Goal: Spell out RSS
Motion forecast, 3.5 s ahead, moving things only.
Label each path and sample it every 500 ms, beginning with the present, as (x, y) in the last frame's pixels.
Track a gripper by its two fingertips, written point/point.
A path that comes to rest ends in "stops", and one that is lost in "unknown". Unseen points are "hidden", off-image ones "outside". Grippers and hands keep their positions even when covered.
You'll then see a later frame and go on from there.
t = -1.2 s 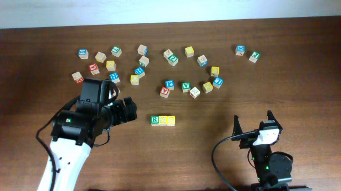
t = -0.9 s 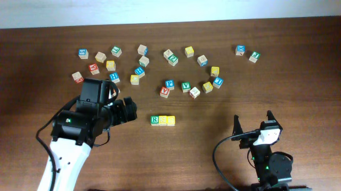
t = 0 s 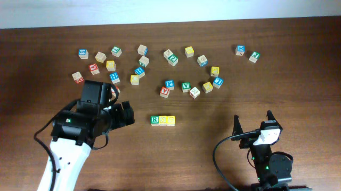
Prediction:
robot's left gripper: (102, 120)/(130, 112) (87, 133)/(114, 125) (89, 125)/(117, 124) (82, 122)/(112, 121) (81, 122)/(111, 121) stops

